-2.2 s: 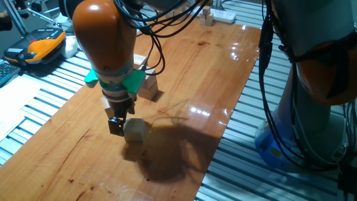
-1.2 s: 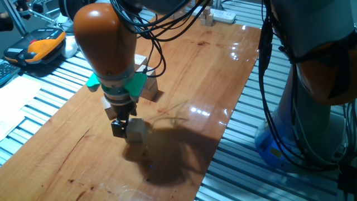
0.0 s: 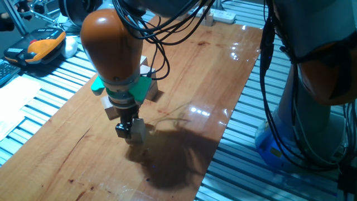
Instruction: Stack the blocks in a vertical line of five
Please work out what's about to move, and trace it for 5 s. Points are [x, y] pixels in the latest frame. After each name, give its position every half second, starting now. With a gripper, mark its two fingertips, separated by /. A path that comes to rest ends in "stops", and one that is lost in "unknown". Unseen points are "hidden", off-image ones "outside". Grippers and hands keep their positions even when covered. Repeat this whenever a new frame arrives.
wooden cube: [135, 131] [135, 131] [135, 131] [135, 131] [135, 131] [135, 131] [134, 130] [131, 122] [128, 112] [129, 104] [131, 86]
gripper: [128, 135]/[135, 119] [129, 135]/[135, 118] [129, 135]/[135, 118] [129, 135]/[135, 118] [131, 136]/[136, 119] [131, 135]/[136, 120] [131, 134]/[136, 120] [127, 128]/[133, 114] [122, 118]/[129, 106] [123, 110]/[132, 98] [124, 89]/[133, 78]

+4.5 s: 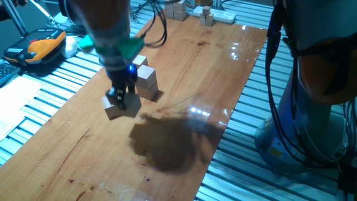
wooden cube: [129, 104] [131, 86] [135, 76] [139, 72] [142, 70] [146, 68] [151, 67] stops
gripper: [123, 110]/[132, 98] [124, 89]/[133, 78] [129, 78]/[138, 67] [133, 74]/[142, 64] [137, 72]/[145, 62] [141, 70]/[149, 61] [147, 69]/[155, 59] stops

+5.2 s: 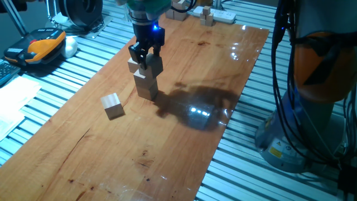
wooden cube: [151, 65] [150, 65] [148, 65] [146, 64] [144, 61] [142, 61] stops
gripper: [145, 67]/[156, 59] [144, 67]/[156, 59] [142, 67]/[152, 58] [141, 66]/[151, 57] [139, 62]/[149, 53] stops

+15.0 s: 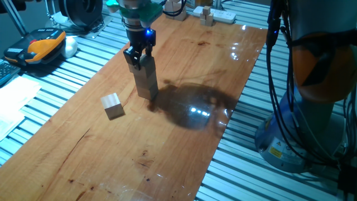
gripper: [138, 68]/[148, 58] [138, 68]/[148, 58] [138, 68]/[148, 59] [137, 68]/[148, 57] [137, 68]/[149, 56] [133, 65]/[150, 51] [128, 57]/[144, 44] [124, 56]/[137, 45] [120, 59]/[129, 53] [118, 59]/[119, 58] [116, 61]/[116, 61]

